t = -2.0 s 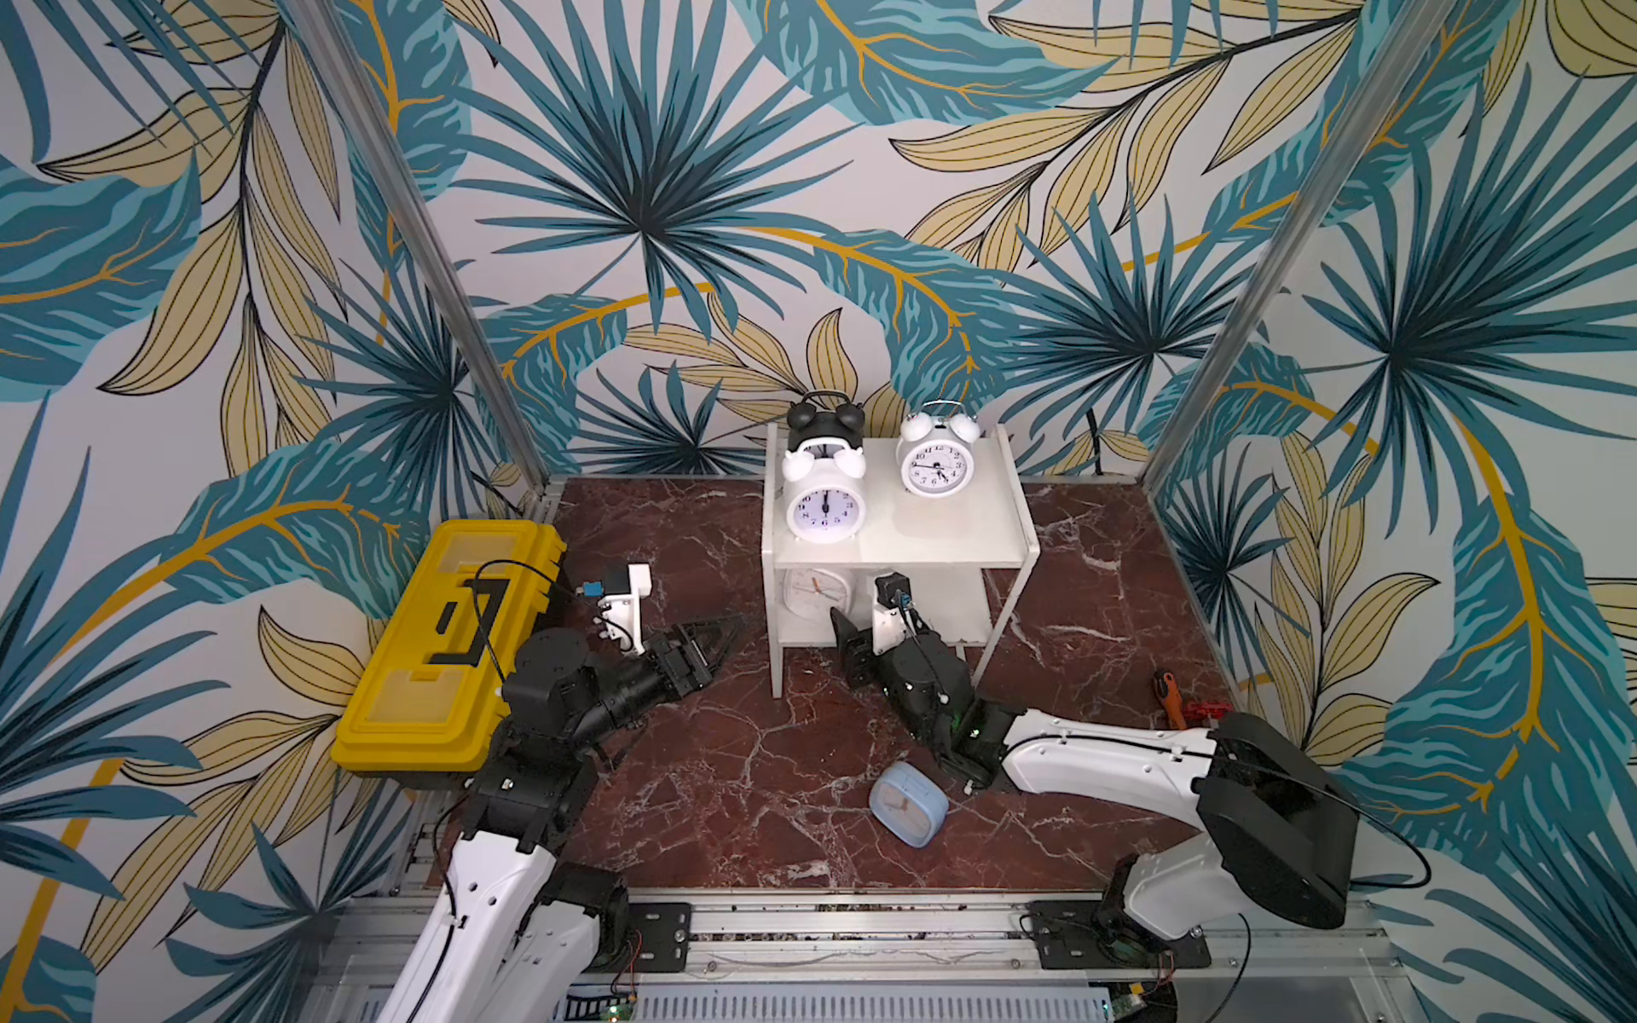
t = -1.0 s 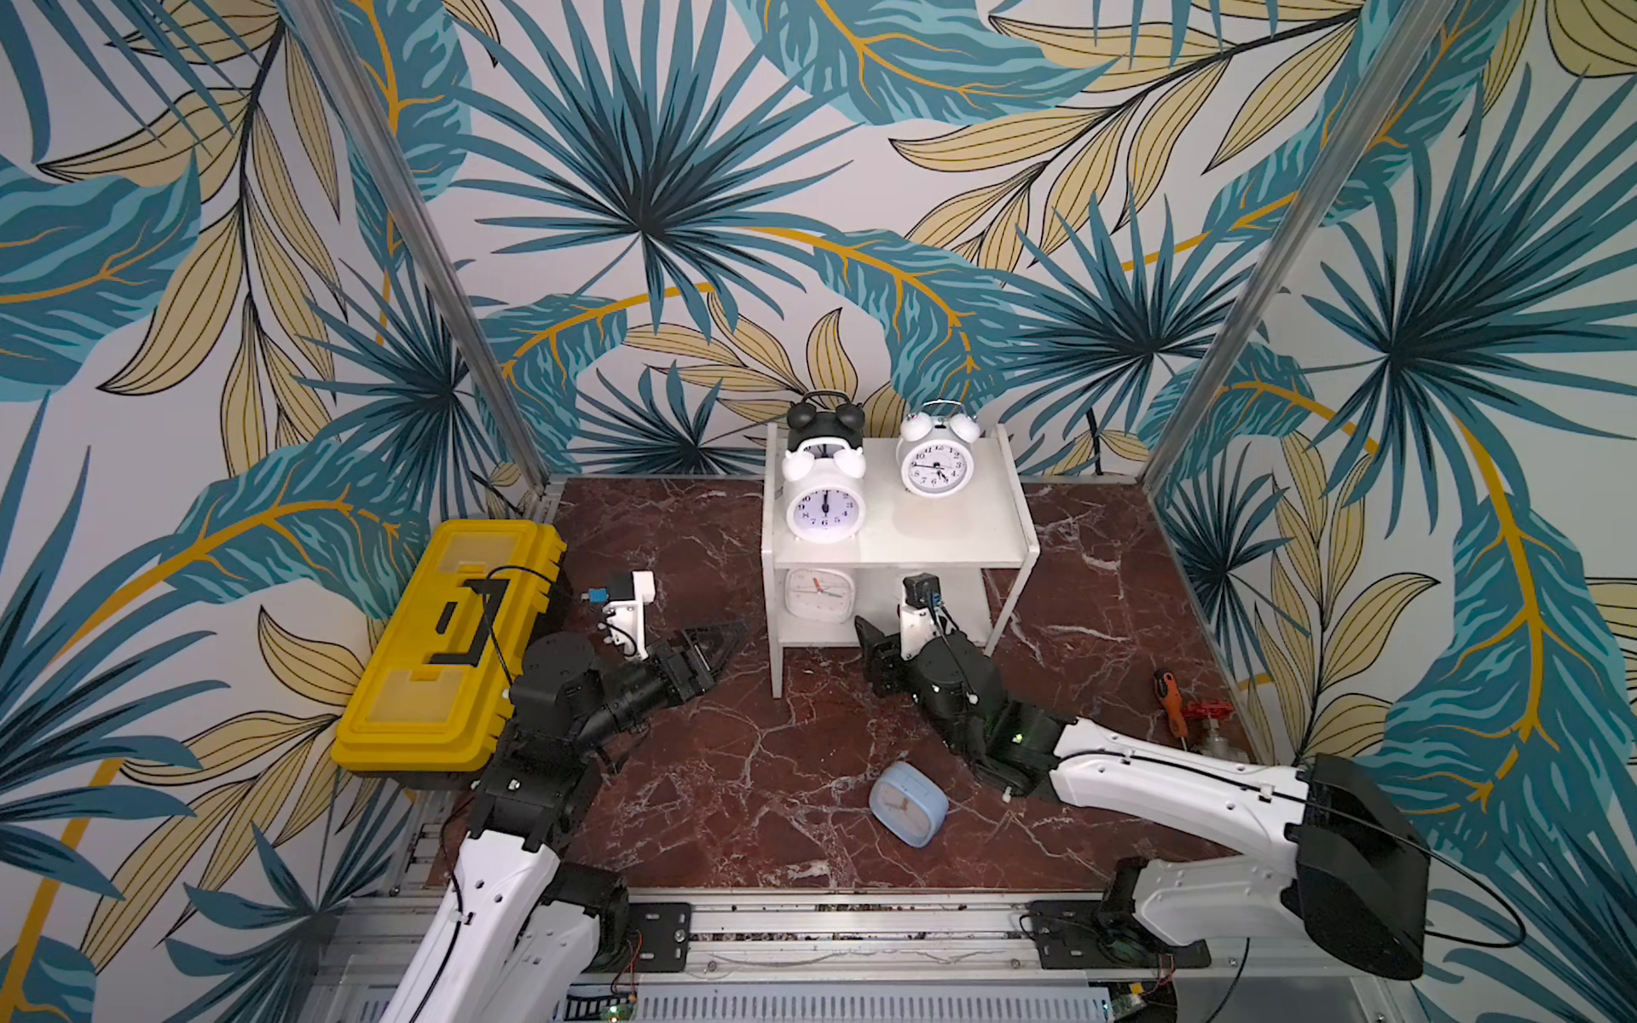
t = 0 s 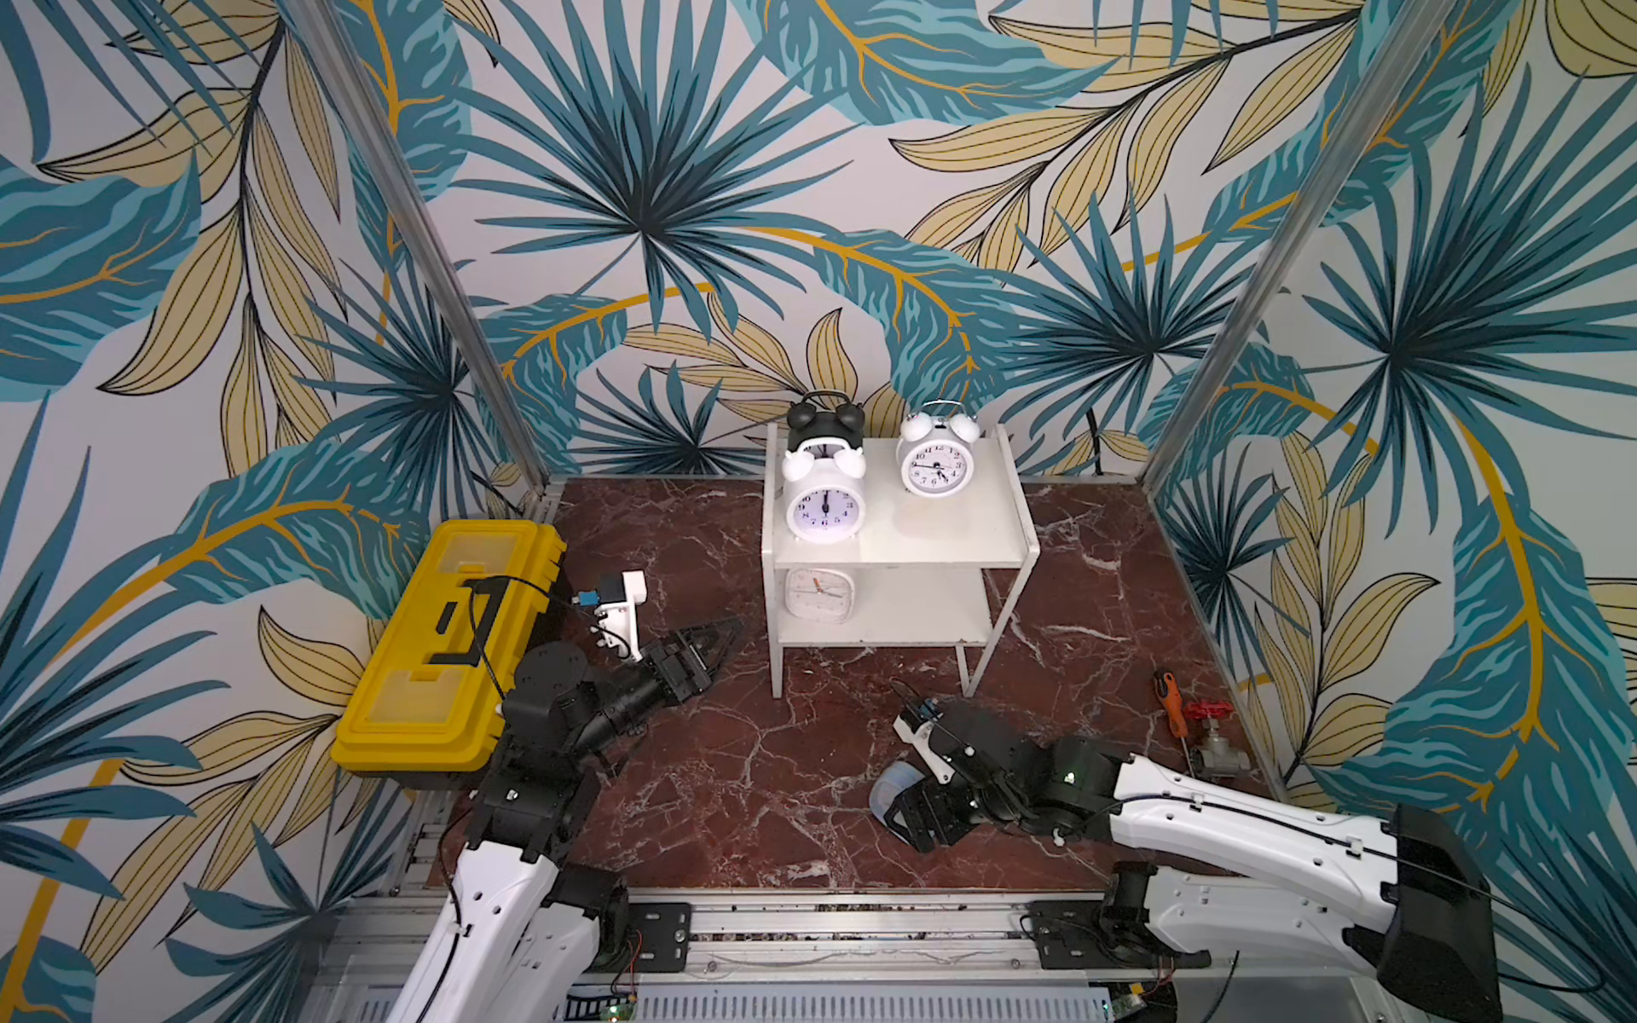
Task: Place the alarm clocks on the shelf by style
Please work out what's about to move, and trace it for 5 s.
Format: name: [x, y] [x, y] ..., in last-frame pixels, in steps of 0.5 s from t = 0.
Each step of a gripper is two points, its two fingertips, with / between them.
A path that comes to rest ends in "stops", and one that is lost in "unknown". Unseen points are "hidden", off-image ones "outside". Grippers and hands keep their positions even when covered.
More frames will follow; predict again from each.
blue square alarm clock: [908, 803] [905, 811] [872, 780] [849, 714] [840, 693] [837, 680] [836, 662] [838, 666] [841, 685] [844, 701] [841, 699]
robot's left gripper: [716, 632]/[740, 622] [721, 634]/[744, 624] [724, 650]/[752, 638] [788, 681]/[803, 685] [802, 671]/[811, 674] [805, 656]/[807, 659] [797, 637]/[798, 638] [797, 631]/[796, 633] [806, 645]/[815, 654] [809, 664]/[818, 682] [812, 666]/[811, 680]
robot's right gripper: [888, 822]/[934, 791] [904, 817]/[924, 804] [876, 786]/[895, 771] [867, 704]/[874, 697] [864, 689]/[865, 684] [863, 682]/[863, 676] [851, 688]/[860, 676] [847, 662]/[852, 657] [845, 681]/[854, 674] [861, 710]/[863, 702] [863, 707]/[864, 699]

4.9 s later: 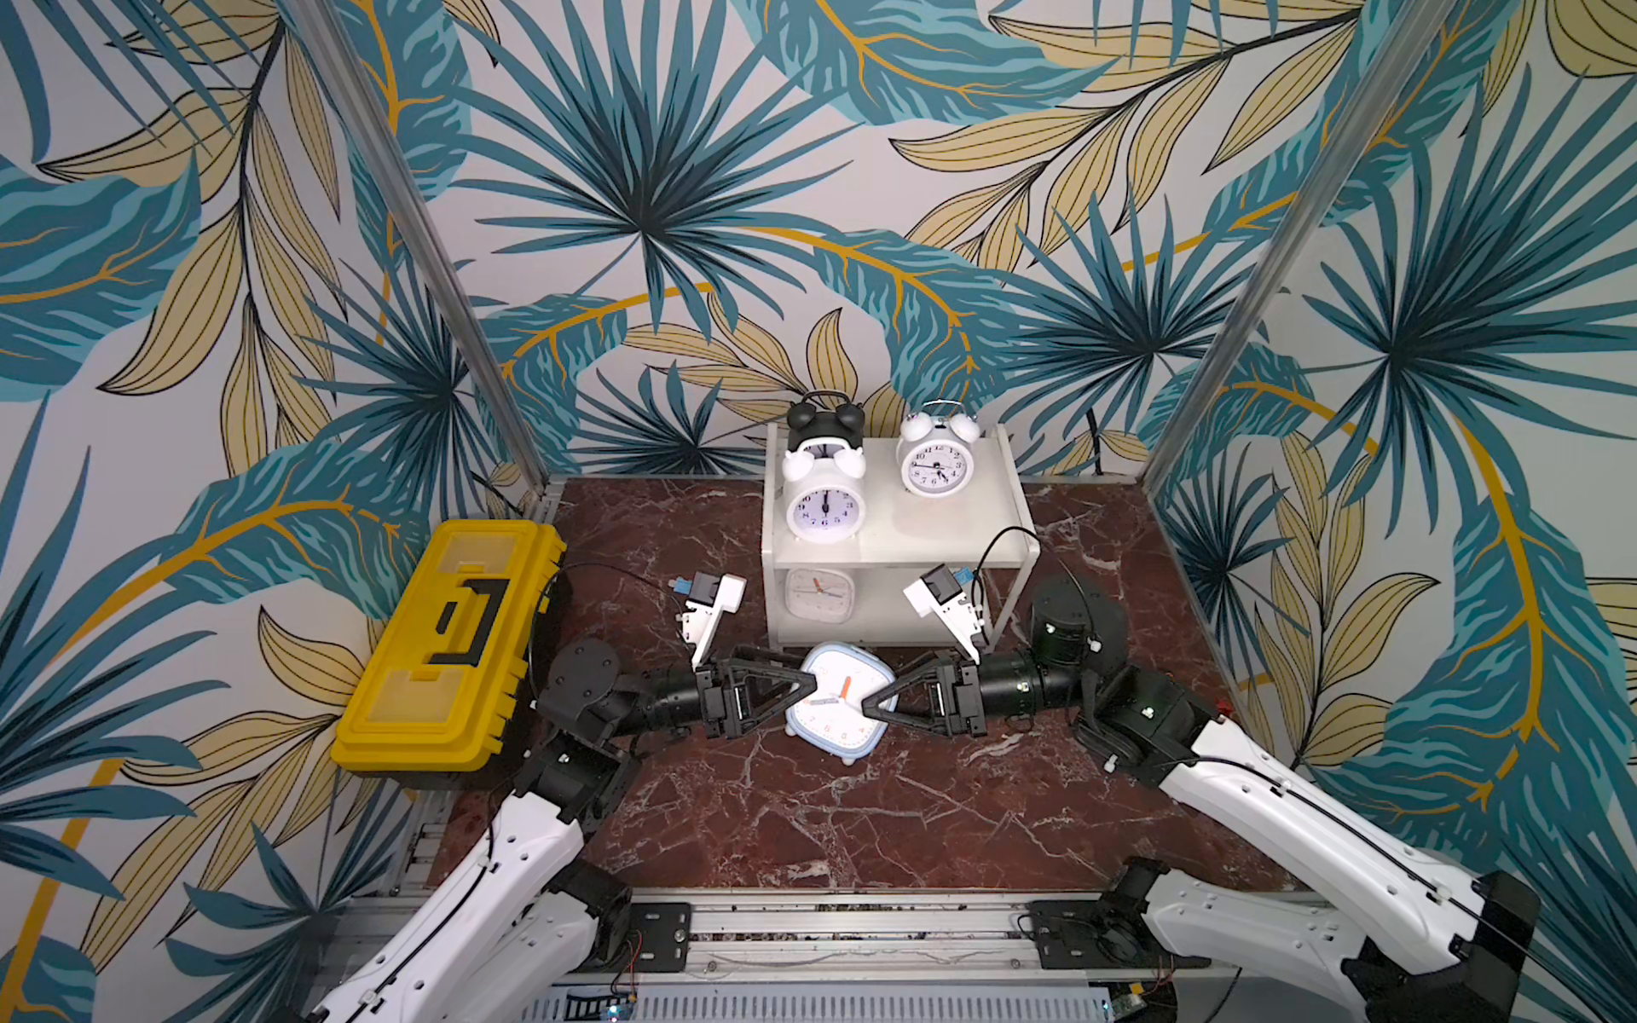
blue square alarm clock: [842, 701] [839, 691] [834, 675] [816, 655] [811, 652] [813, 652] [821, 652] [821, 657] stops
robot's left gripper: [813, 667]/[813, 682] [815, 664]/[813, 677] [810, 660]/[808, 665] [792, 650]/[788, 650] [788, 647]/[784, 648] [791, 650]/[788, 650] [806, 678]/[806, 681] [810, 684]/[812, 692] stops
robot's right gripper: [863, 707]/[864, 699] [861, 696]/[863, 689] [857, 673]/[864, 664] [862, 657]/[879, 655] [837, 658]/[850, 656] [836, 659]/[844, 658] [846, 658]/[857, 655] [843, 663]/[853, 660] [845, 667]/[854, 664] [848, 678]/[857, 671] [853, 700]/[868, 688]

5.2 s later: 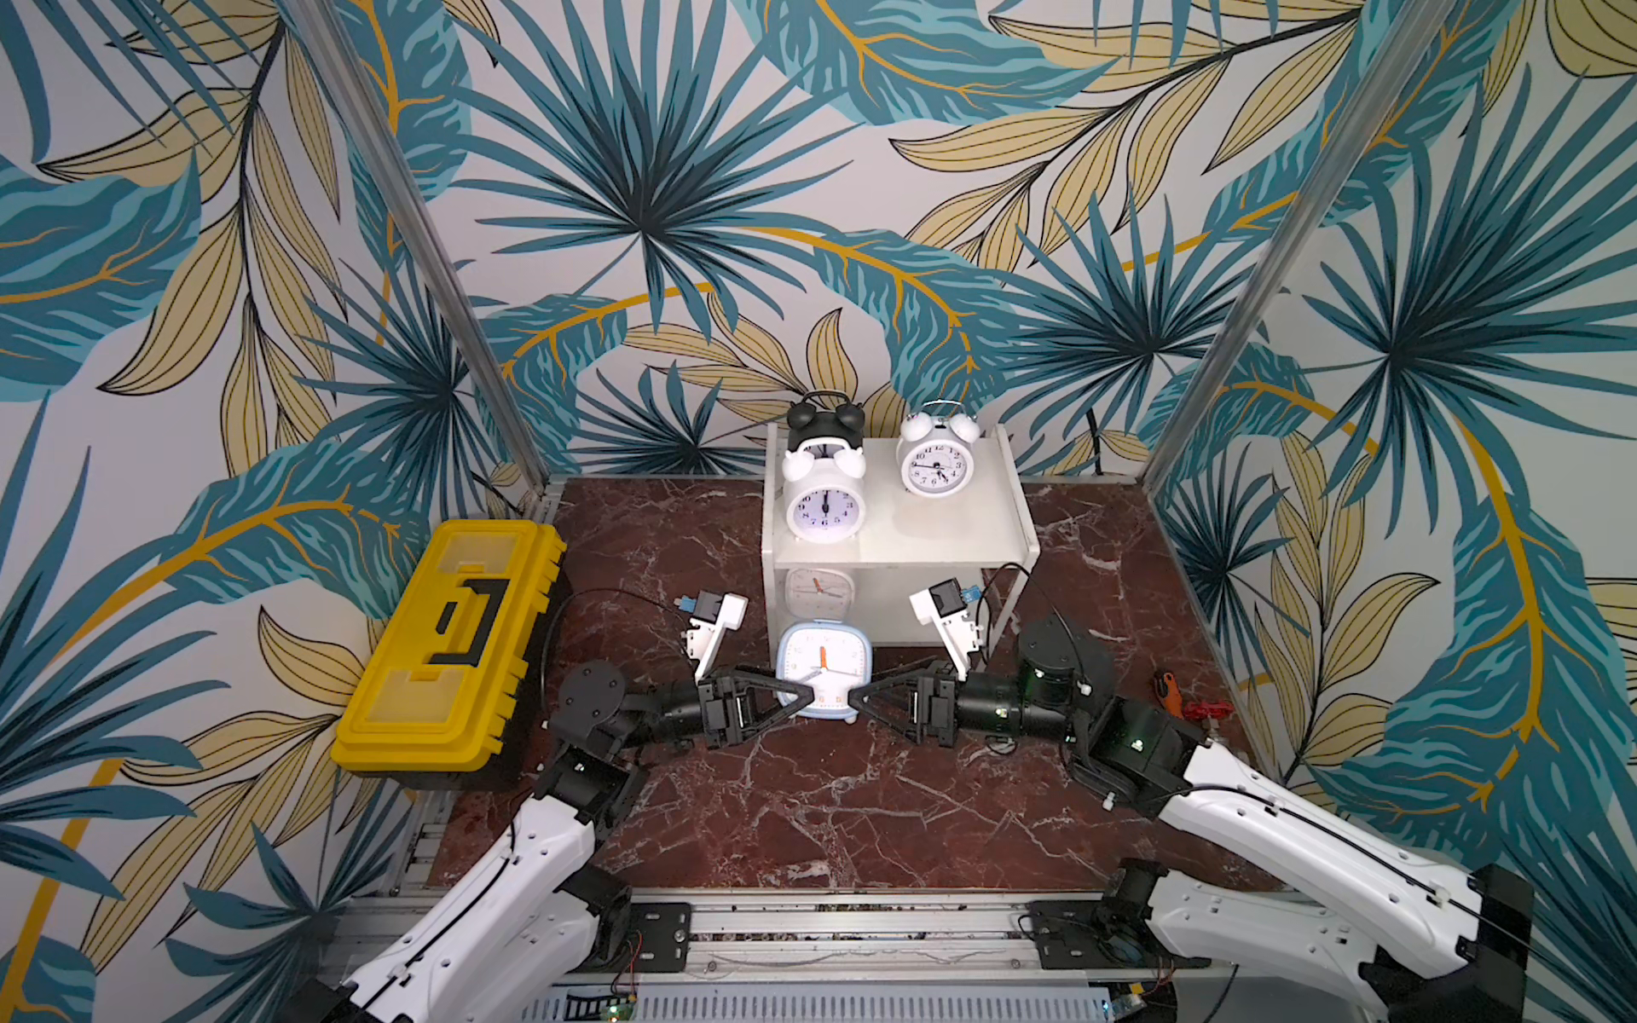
blue square alarm clock: [824, 670] [832, 669] [873, 665] [919, 646] [926, 610] [914, 600] stops
robot's left gripper: [812, 686]/[810, 694] [815, 687]/[813, 694] [805, 651]/[811, 667] [748, 647]/[773, 655] [728, 656]/[755, 657] stops
robot's right gripper: [849, 697]/[864, 685] [850, 691]/[858, 684] [872, 695]/[884, 685] [945, 683]/[967, 673] [925, 636]/[950, 628] [911, 629]/[936, 621] [905, 623]/[930, 617] [904, 624]/[934, 617] [900, 622]/[933, 615] [911, 618]/[951, 612] [934, 612]/[971, 611]

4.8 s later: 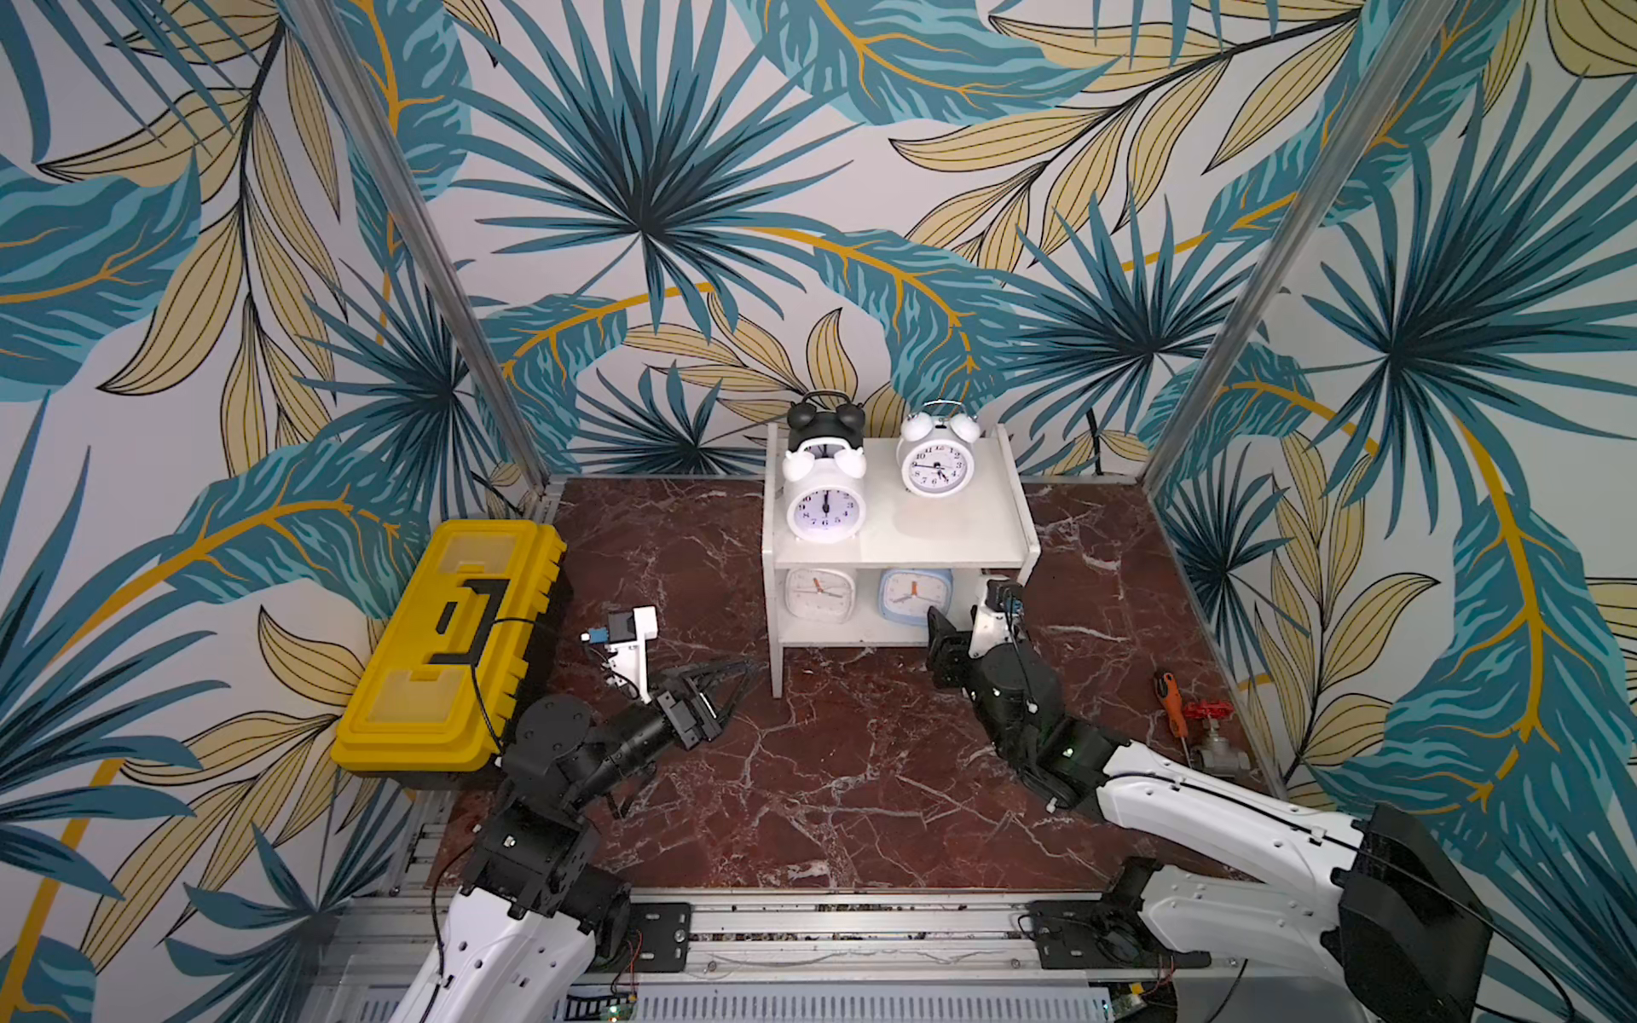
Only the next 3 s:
robot's left gripper: [731, 661]/[756, 661] [729, 664]/[756, 664] [649, 590]/[712, 580] [569, 504]/[639, 470] [559, 647]/[625, 625] [570, 612]/[636, 594] [589, 621]/[654, 610]
robot's right gripper: [932, 611]/[972, 610] [941, 619]/[977, 619] [991, 616]/[1040, 604] [1110, 512]/[1164, 538] [1112, 636]/[1178, 673] [1062, 622]/[1123, 642] [1035, 611]/[1096, 620]

